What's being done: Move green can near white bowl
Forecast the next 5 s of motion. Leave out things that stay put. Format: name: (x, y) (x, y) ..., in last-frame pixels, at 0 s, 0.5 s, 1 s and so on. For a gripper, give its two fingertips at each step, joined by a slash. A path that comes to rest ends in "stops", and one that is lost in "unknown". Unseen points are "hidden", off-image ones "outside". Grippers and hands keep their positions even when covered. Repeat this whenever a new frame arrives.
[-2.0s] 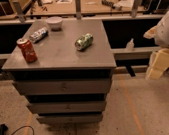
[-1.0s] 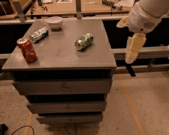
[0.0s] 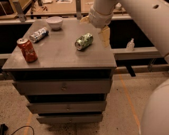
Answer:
green can: (84, 42) (84, 42) (84, 42) (84, 42) (84, 42) (84, 42) (83, 42) (79, 40) (78, 39) (76, 36) (75, 34)
robot gripper with yellow fingers: (80, 22)/(106, 47) (80, 23)/(108, 47) (79, 23)/(106, 45) (76, 24)/(104, 43) (74, 26)/(101, 42) (73, 30)/(96, 42) (74, 37)/(88, 44) (73, 37)/(84, 44) (72, 35)/(82, 43) (71, 33)/(81, 41) (70, 31)/(80, 39)

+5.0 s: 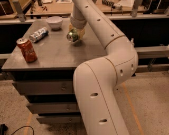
green can: (75, 34) (73, 32) (71, 30) (69, 30) (66, 31) (64, 31) (64, 29) (61, 28) (59, 29) (58, 31) (57, 31)
robot gripper with yellow fingers: (70, 31)/(80, 39) (68, 29)/(78, 38) (65, 27)/(75, 36) (64, 27)/(72, 38) (62, 28)/(69, 39) (60, 28)/(67, 39) (59, 26)/(66, 36) (57, 25)/(64, 35) (55, 25)/(62, 36) (53, 25)/(61, 37) (51, 20)/(61, 37)

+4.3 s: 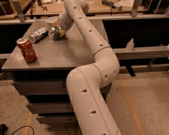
robot gripper with yellow fingers: (53, 27)/(60, 37) (52, 22)/(61, 37) (50, 17)/(62, 37) (49, 14)/(62, 37) (50, 16)/(62, 37) (52, 14)/(64, 34) (57, 6)/(70, 24) (61, 0)/(74, 16) (63, 0)/(74, 15) (69, 0)/(78, 10) (76, 0)/(84, 5)

